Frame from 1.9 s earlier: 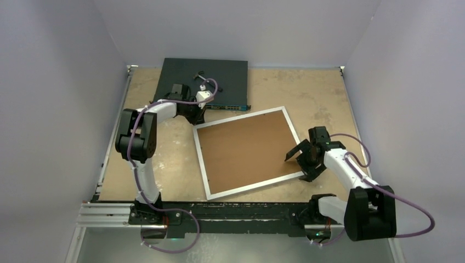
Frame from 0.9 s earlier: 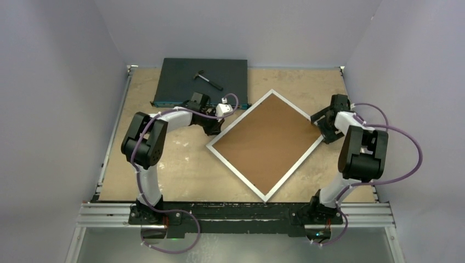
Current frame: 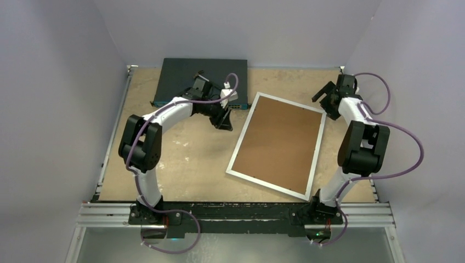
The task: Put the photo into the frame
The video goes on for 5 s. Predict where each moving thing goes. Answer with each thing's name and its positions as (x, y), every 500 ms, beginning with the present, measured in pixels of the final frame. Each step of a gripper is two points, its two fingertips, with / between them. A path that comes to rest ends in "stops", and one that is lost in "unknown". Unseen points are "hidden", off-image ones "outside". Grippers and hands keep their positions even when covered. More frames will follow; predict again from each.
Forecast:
robot's left gripper: (230, 125)/(233, 129) (237, 132)/(239, 134) (240, 133)/(241, 135) (240, 133)/(241, 135) (240, 134)/(241, 135) (242, 134)/(242, 135) (242, 135)/(243, 135) (242, 135)/(243, 135) (242, 134)/(242, 135) (238, 136)/(239, 139) (240, 138)/(242, 140)
robot's right gripper: (314, 102)/(327, 114) (310, 111)/(322, 123) (311, 112)/(323, 123) (311, 112)/(322, 123) (310, 111)/(321, 122) (311, 111)/(321, 121) (309, 110)/(320, 120) (299, 107)/(309, 115) (297, 111)/(308, 121) (308, 132)/(320, 144) (309, 136)/(321, 147)

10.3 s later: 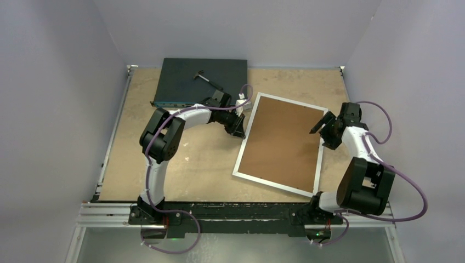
white picture frame with brown backing: (283, 142) (283, 142) (283, 142) (282, 142) (282, 140) (283, 136) (287, 126) stops
robot's left gripper: (245, 137)/(245, 137) (245, 137)/(245, 137) (245, 137)/(245, 137) (245, 136)/(245, 137) (239, 139)/(241, 143) (239, 146)/(240, 150) (249, 137)/(250, 140) (250, 135)/(251, 137) stops
robot's right gripper: (311, 133)/(323, 143) (309, 137)/(321, 148) (307, 136)/(318, 146) (308, 137)/(322, 150) (309, 148)/(323, 163) (309, 141)/(319, 152) (314, 121)/(325, 135) (321, 129)/(335, 145) (311, 155)/(324, 169) (311, 149)/(324, 163) (313, 148)/(326, 161)

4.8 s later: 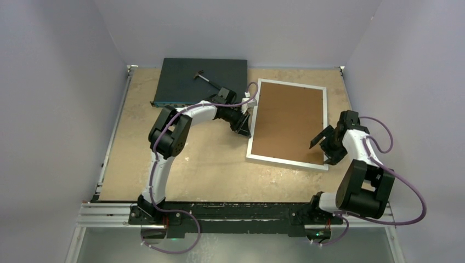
robot's left gripper: (250, 135)/(251, 136) (250, 135)/(251, 136) (250, 135)/(251, 136) (250, 135)/(251, 136) (250, 134)/(251, 135) (250, 134)/(251, 135) (250, 134)/(251, 135) (250, 134)/(250, 135) (248, 133)/(250, 135) (239, 125)/(244, 134) (226, 120)/(227, 140)
robot's right gripper: (311, 148)/(324, 162) (314, 148)/(327, 161) (314, 149)/(326, 162) (313, 149)/(325, 162) (312, 149)/(324, 161) (311, 148)/(323, 161) (309, 150)/(322, 161) (307, 151)/(320, 162) (303, 143)/(317, 156) (286, 115)/(302, 126) (294, 90)/(310, 101)

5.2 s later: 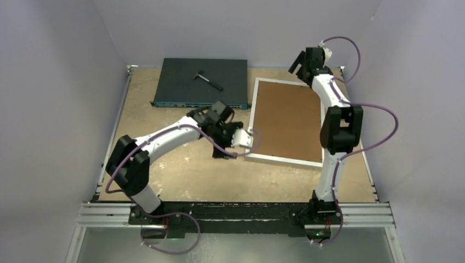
white picture frame with brown backing: (288, 121) (288, 121) (288, 121) (288, 121) (288, 121) (281, 129) (277, 134) (277, 134) (265, 140) (235, 148) (222, 151)
robot's left gripper: (233, 138)/(228, 158) (246, 148)/(237, 166) (246, 134)/(248, 151) (236, 117)/(244, 129) (238, 120)/(245, 130) (240, 117)/(247, 126) (227, 121)/(234, 131) (213, 137)/(220, 149) (209, 132)/(216, 145) (207, 129)/(212, 147) (225, 163)/(220, 181)
robot's right gripper: (294, 71)/(310, 81) (293, 89)/(310, 98) (312, 108)/(325, 121) (310, 124)/(323, 138) (316, 133)/(328, 148) (286, 156)/(301, 167) (273, 107)/(290, 117) (317, 104)/(331, 116) (307, 113)/(320, 125) (270, 124)/(282, 135) (263, 137)/(275, 150)

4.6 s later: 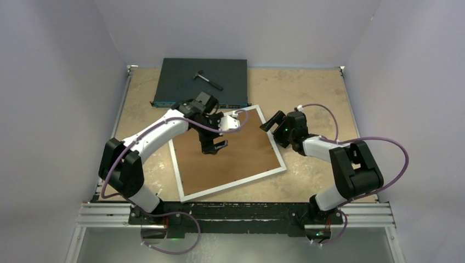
white picture frame with brown backing: (226, 150) (221, 151) (220, 151) (220, 149) (222, 146) (224, 143) (226, 140) (227, 137) (227, 135) stops
robot's left gripper: (214, 135)/(216, 153) (224, 170)/(219, 188) (224, 175)/(221, 190) (222, 183)/(221, 185) (219, 179)/(219, 181) (219, 172)/(219, 175) (220, 170)/(220, 172) (227, 144)/(226, 166) (218, 147)/(214, 172) (208, 142)/(206, 164) (208, 149)/(208, 155)
robot's right gripper: (261, 127)/(273, 138) (265, 140)/(278, 153) (268, 147)/(281, 160) (268, 146)/(281, 160) (272, 155)/(284, 169) (269, 157)/(277, 172) (269, 160)/(272, 171) (271, 159)/(272, 164) (273, 152)/(273, 158) (273, 150)/(274, 156) (272, 144)/(274, 155)

